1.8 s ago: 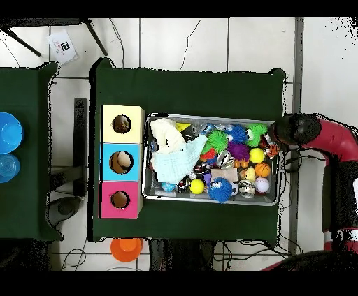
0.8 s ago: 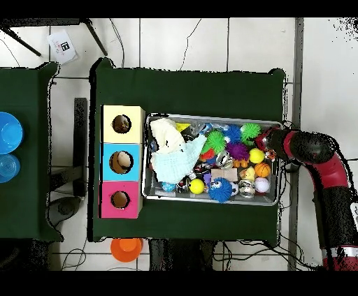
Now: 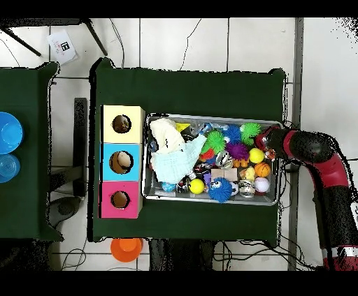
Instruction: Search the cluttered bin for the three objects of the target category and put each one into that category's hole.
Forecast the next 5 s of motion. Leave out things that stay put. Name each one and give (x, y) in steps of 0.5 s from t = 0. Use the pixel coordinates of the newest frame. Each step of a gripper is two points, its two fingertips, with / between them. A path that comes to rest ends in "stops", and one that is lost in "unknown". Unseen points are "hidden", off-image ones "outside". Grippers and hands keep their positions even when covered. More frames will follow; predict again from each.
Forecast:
green spiky ball: (251, 133) (248, 132) (240, 130) (229, 131) (219, 137) (210, 144) (200, 149) stops
gripper: (250, 133)/(250, 133) (250, 135)/(250, 135) (246, 134)/(246, 134) (237, 132)/(237, 132) (228, 139)/(228, 139) (215, 148)/(215, 148) (204, 153)/(204, 153) (202, 158)/(208, 150) (203, 157)/(209, 149) (207, 155)/(214, 147) (212, 157)/(218, 149)

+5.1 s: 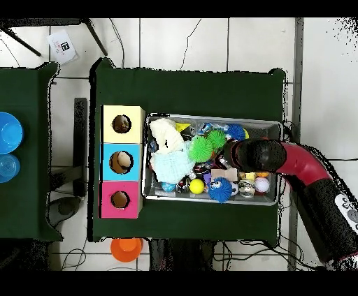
gripper: (214, 158)/(220, 150) (220, 151)/(227, 142) (232, 139)/(239, 130) (242, 137)/(249, 129) (245, 142)/(252, 133) (244, 146)/(251, 138) (246, 145)/(253, 138) (245, 142)/(252, 135) (241, 142)/(249, 135) (232, 141)/(240, 134) (230, 134)/(238, 127)

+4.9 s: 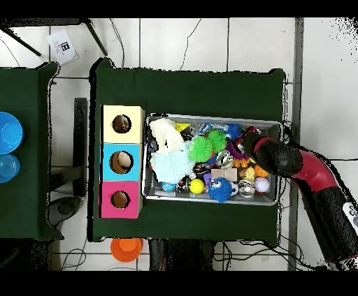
blue spiky ball: (233, 132) (231, 133) hidden hidden hidden (234, 139) (232, 146) (231, 153) (231, 143) (230, 136) (230, 136)
gripper: (230, 136)/(238, 129) (227, 135)/(235, 127) (224, 136)/(230, 128) (229, 130)/(229, 130) (234, 131)/(234, 131) (240, 138)/(240, 138) (232, 149)/(232, 149) (222, 159)/(223, 159) (215, 170)/(222, 161) stops

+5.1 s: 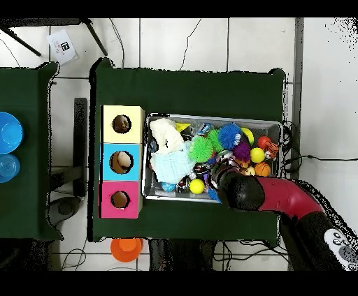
gripper: (213, 172)/(220, 164) (218, 193)/(226, 185) (221, 222)/(229, 214) (214, 248)/(221, 239) (224, 245)/(233, 238) (225, 239)/(234, 231) (226, 236)/(236, 229) (222, 229)/(230, 221) (218, 203)/(226, 195) (228, 191)/(235, 183) (242, 186)/(249, 178)

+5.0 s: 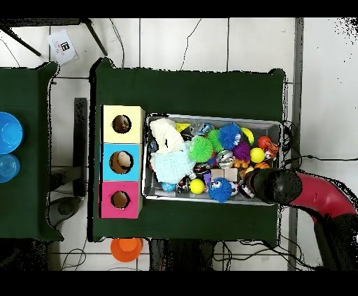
gripper: (245, 185)/(252, 177) (259, 174)/(266, 166) (266, 174)/(273, 166) (264, 179)/(271, 171) (264, 184)/(271, 176) (264, 189)/(270, 181) (264, 189)/(270, 181) (263, 188)/(270, 181) (263, 186)/(269, 182) stops

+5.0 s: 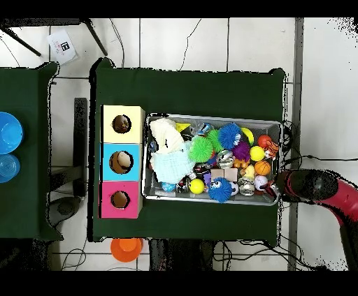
white baseball: (261, 183) (258, 179) (259, 175) (258, 169) (254, 164) (252, 146) (249, 134) (257, 133) stops
gripper: (264, 185)/(268, 182) (262, 182)/(266, 178) (263, 178)/(267, 173) (263, 173)/(268, 168) (259, 166)/(263, 162) (256, 148)/(261, 144) (247, 138)/(247, 138) (231, 142)/(238, 135) (225, 144)/(233, 136) (214, 157)/(221, 148) (200, 166)/(207, 158)

